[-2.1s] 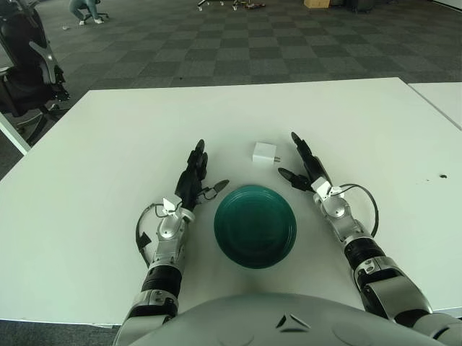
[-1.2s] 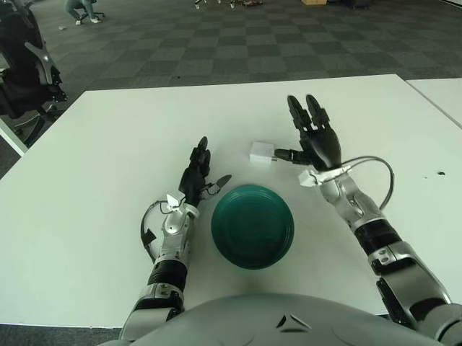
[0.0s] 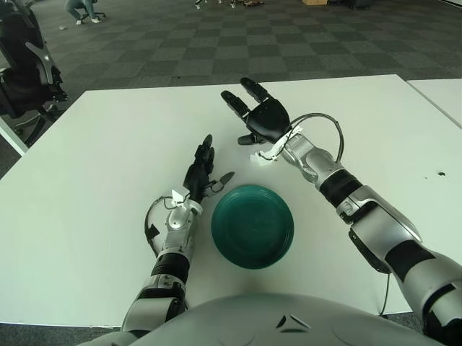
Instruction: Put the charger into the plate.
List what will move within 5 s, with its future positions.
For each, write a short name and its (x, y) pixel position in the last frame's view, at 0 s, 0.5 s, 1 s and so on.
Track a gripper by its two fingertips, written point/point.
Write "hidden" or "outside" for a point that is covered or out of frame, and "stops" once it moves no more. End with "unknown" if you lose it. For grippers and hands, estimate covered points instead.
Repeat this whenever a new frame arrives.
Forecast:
left gripper: (234, 172)/(210, 135) (234, 173)/(211, 135) (234, 173)/(211, 136) (234, 172)/(212, 135) (235, 172)/(213, 134) (236, 169)/(212, 133) (230, 164)/(207, 131) (221, 157)/(199, 129) (211, 153)/(195, 128) (209, 157)/(198, 129) (208, 170)/(197, 137)
right gripper: (239, 141)/(222, 93) (239, 148)/(225, 106) (241, 151)/(232, 110) (242, 152)/(240, 112) (245, 156)/(249, 119) (246, 162)/(251, 127) (246, 164)/(252, 131) stops

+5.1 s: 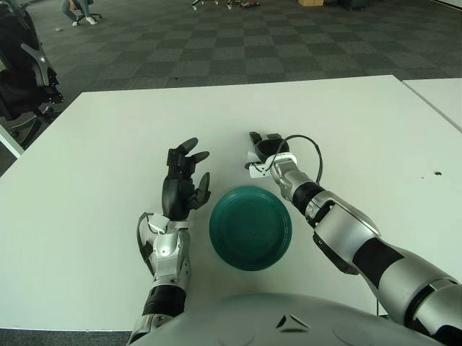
white charger: (260, 154) (259, 154) (266, 154) (266, 153) (266, 152) (266, 153) (276, 146) (287, 150) (284, 167) (274, 189) (257, 209)
left gripper: (208, 173)/(197, 139) (207, 192)/(196, 154) (204, 237)/(196, 202) (195, 256)/(187, 219) (180, 273)/(186, 234) (175, 269)/(181, 231) (174, 271)/(181, 232) (173, 269)/(179, 231) (175, 267)/(178, 229) (179, 267)/(180, 228) (180, 269)/(180, 228)
right gripper: (245, 167)/(251, 133) (245, 167)/(253, 138) (248, 166)/(257, 141) (246, 164)/(256, 141) (245, 163)/(255, 141) (246, 163)/(256, 142) (263, 161)/(261, 139) (287, 173)/(267, 149) (295, 194)/(264, 175) (292, 219)/(257, 206) (276, 237)/(241, 229)

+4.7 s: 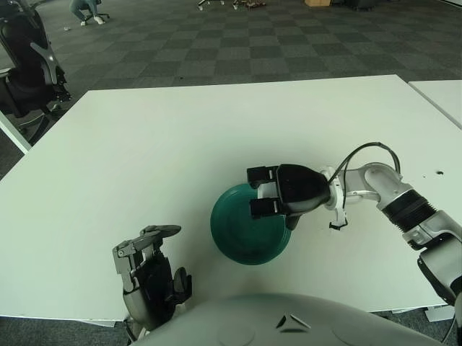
white charger: (271, 197) (248, 217) (244, 219) (241, 220) stops
left gripper: (181, 268)/(180, 228) (180, 269)/(179, 227) (173, 268)/(163, 217) (165, 268)/(142, 214) (160, 270)/(123, 217) (162, 260)/(127, 206) (171, 235)/(146, 184) (183, 208)/(166, 162) (187, 191)/(175, 155) (185, 181)/(176, 159) (181, 177)/(172, 157)
right gripper: (289, 228)/(255, 217) (266, 243)/(232, 236) (260, 244)/(226, 237) (257, 244)/(220, 235) (261, 241)/(215, 230) (267, 236)/(212, 225) (270, 227)/(213, 211) (267, 216)/(213, 182) (269, 202)/(220, 156) (274, 186)/(232, 132) (275, 185)/(234, 129)

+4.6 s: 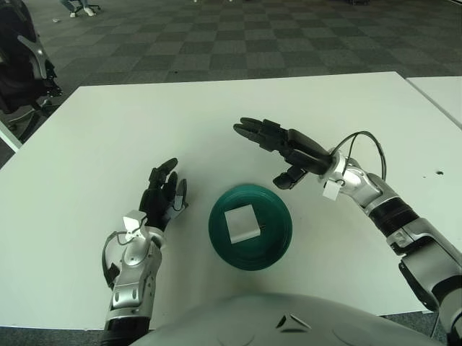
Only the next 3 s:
left gripper: (184, 180)/(176, 159) (181, 176)/(171, 156) (178, 172)/(165, 153) (178, 167)/(168, 148) (175, 159)/(167, 141) (178, 153)/(168, 131) (178, 152)/(166, 127)
right gripper: (275, 182)/(235, 127) (275, 185)/(234, 130) (274, 188)/(233, 133) (278, 164)/(248, 112) (292, 136)/(299, 124) (298, 134)/(305, 122) (299, 134)/(306, 122)

